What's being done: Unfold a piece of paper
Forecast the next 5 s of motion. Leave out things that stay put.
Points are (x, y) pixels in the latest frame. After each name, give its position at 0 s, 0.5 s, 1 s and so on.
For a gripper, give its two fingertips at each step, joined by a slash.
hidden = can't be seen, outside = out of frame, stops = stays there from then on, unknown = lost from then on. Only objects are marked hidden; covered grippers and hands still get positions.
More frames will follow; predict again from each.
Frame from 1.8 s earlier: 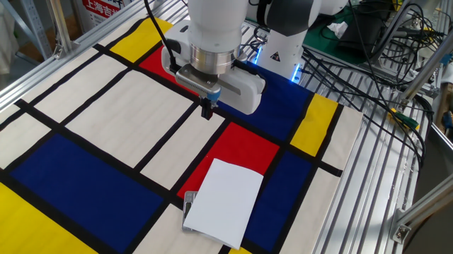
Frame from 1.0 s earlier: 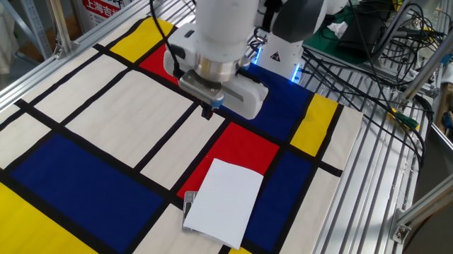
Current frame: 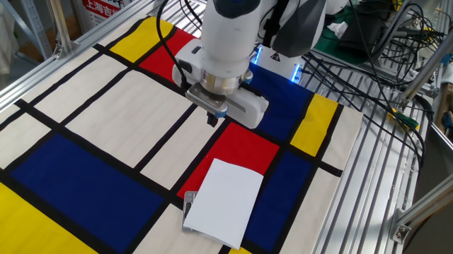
gripper: (212, 125)/(212, 125) (210, 132)/(210, 132) (209, 136)/(209, 136) (209, 136)/(209, 136) (210, 135)/(210, 135) (213, 140)/(213, 140) (212, 146)/(212, 146) (213, 155)/(213, 155) (213, 155)/(213, 155) (213, 155)/(213, 155) (203, 150)/(227, 163)

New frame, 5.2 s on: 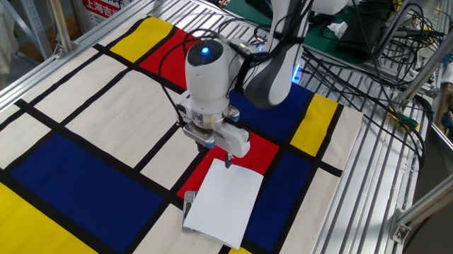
gripper: (203, 152)/(227, 166) (203, 157)/(227, 169) (207, 159)/(231, 172) (207, 160)/(231, 173) (210, 161)/(234, 174) (212, 163)/(236, 176) (213, 164)/(237, 177) (217, 165)/(241, 178) (217, 164)/(241, 178) (216, 161)/(238, 176) (213, 160)/(236, 175)

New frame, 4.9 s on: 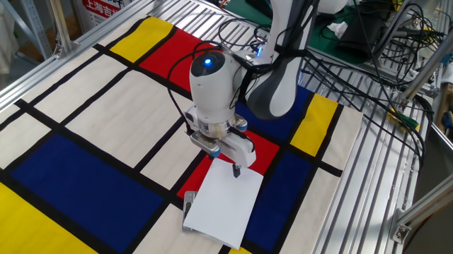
gripper: (214, 160)/(236, 175) (212, 162)/(234, 177) (211, 163)/(234, 176) (216, 164)/(239, 178) (218, 165)/(240, 179) (217, 166)/(239, 181) (216, 167)/(238, 181) (217, 162)/(239, 177) (217, 161)/(239, 177) (223, 163)/(245, 178) (229, 162)/(250, 177)

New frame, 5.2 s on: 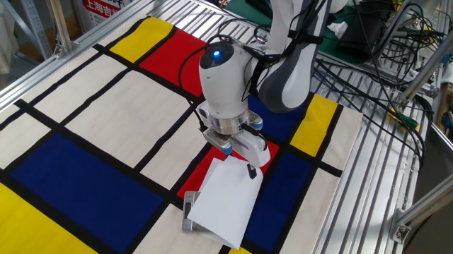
gripper: (231, 160)/(252, 176) (244, 161)/(265, 178) (250, 162)/(272, 181) (253, 166)/(274, 185) (251, 172)/(272, 192) (255, 177)/(277, 199) (262, 178)/(285, 201) (266, 177)/(287, 199) stops

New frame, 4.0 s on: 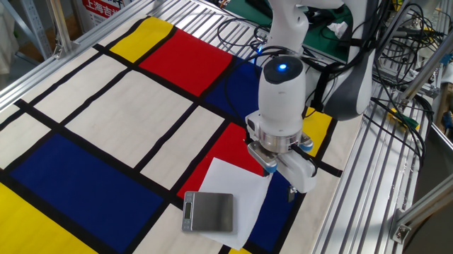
white sheet of paper: (231, 202) (232, 203) (232, 203) (232, 203) (233, 203) (233, 203) (234, 204) (236, 205) (238, 206) (240, 207) (243, 209)
gripper: (268, 177)/(289, 199) (268, 177)/(289, 199) (268, 177)/(289, 198) (268, 177)/(289, 198) (268, 177)/(289, 198) (279, 186)/(279, 186) (281, 186)/(281, 186) stops

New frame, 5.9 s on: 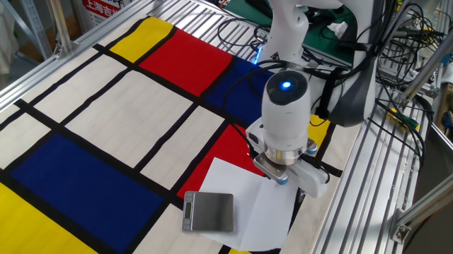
gripper: (274, 179)/(300, 199) (284, 180)/(309, 200) (281, 180)/(305, 200) (279, 180)/(304, 200) (274, 179)/(300, 200) (271, 180)/(297, 202) (271, 180)/(297, 202) (271, 180)/(297, 202) (283, 193)/(283, 193) (286, 184)/(286, 184) (287, 183)/(287, 183)

